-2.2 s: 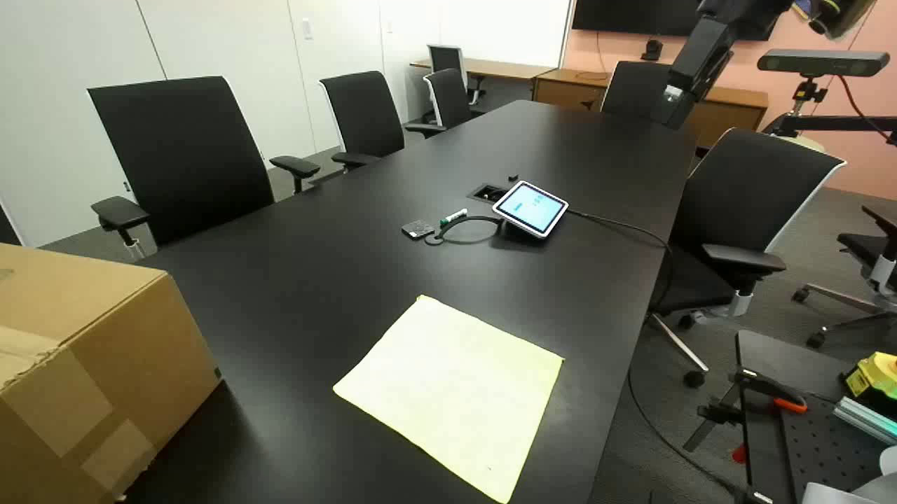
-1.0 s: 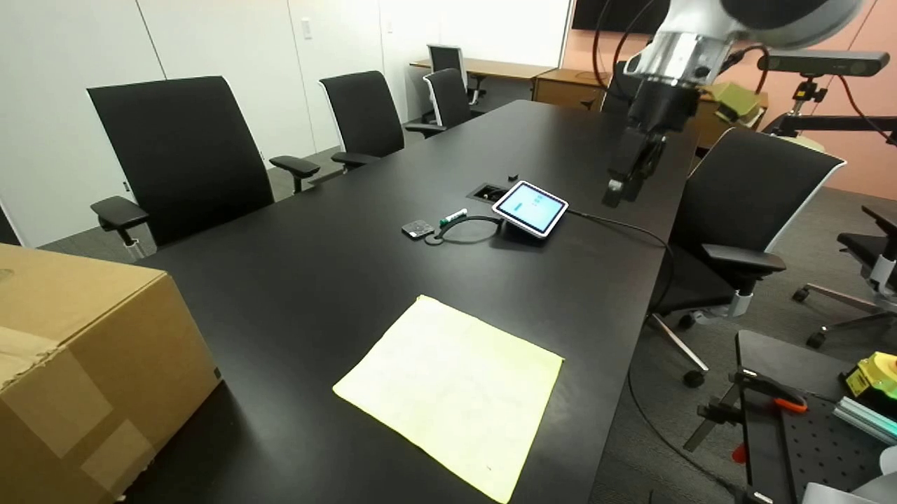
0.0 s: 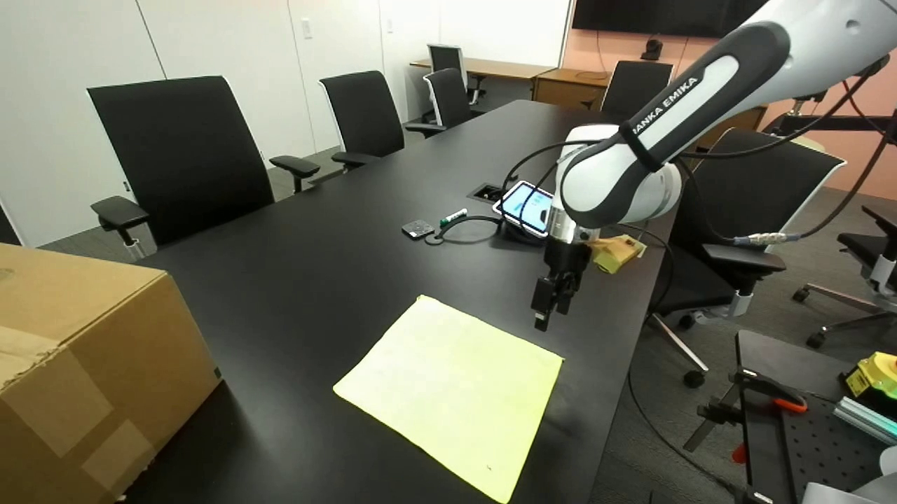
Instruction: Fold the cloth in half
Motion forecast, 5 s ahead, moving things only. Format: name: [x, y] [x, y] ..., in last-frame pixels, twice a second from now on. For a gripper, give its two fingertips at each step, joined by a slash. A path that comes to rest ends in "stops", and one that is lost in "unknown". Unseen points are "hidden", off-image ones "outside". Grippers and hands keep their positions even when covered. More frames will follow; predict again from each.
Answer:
gripper: [562, 313]/[542, 328] [557, 334]/[535, 349] [561, 348]/[538, 363] [558, 358]/[536, 372] [555, 358]/[534, 372] [549, 348]/[529, 363] [548, 348]/[529, 366] [545, 359]/[533, 370] [538, 370]/[537, 371] [538, 367]/[537, 369] [513, 338]/[512, 339]

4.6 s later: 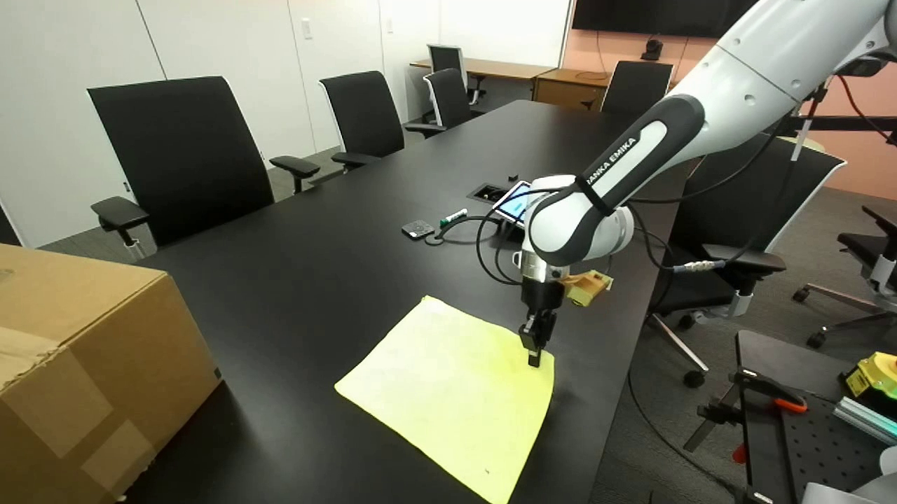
yellow cloth: [454, 391] [445, 385] [439, 382] [431, 377] [424, 364] stops
gripper: [536, 364]/[535, 365] [506, 330]/[505, 331] [469, 314]/[468, 314] [451, 314]/[449, 315] [437, 298]/[435, 298] [434, 284]/[413, 286] [439, 273]/[408, 281] [452, 291]/[432, 309] [453, 360]/[439, 389] [488, 431]/[479, 477] [504, 410]/[495, 457]

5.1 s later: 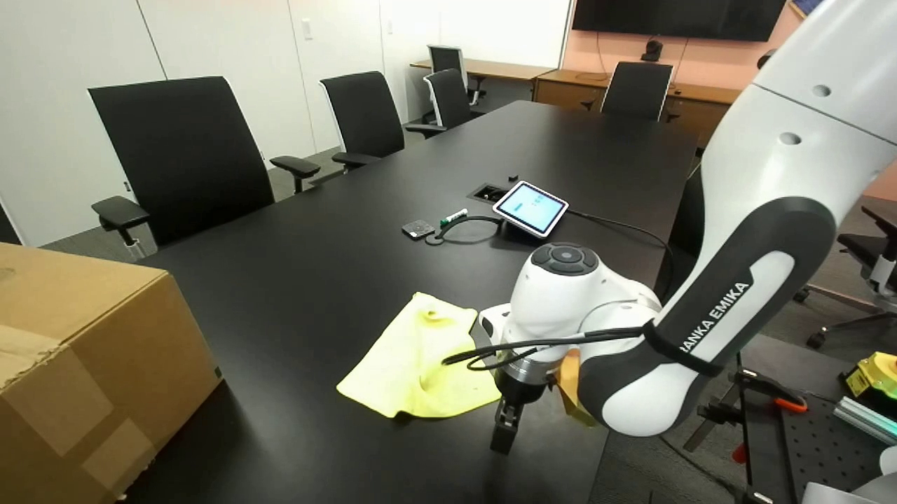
gripper: [505, 402]/[496, 448] [506, 398]/[496, 442] [494, 384]/[493, 426] [485, 376]/[490, 415] [478, 380]/[486, 419] [480, 378]/[487, 415] [487, 390]/[490, 405] [492, 394]/[493, 398] [470, 372]/[471, 377] [432, 350]/[433, 354] [387, 347]/[388, 351]

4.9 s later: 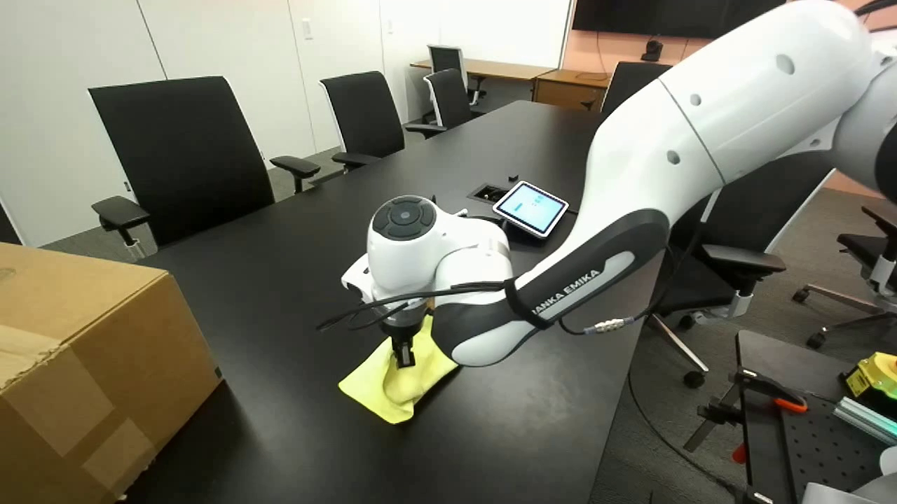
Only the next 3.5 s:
gripper: [400, 347]/[401, 352] [362, 335]/[362, 340] [366, 320]/[363, 344] [399, 289]/[388, 325] [441, 277]/[423, 307] [485, 273]/[464, 296] [547, 265]/[534, 285] [597, 239]/[592, 255]

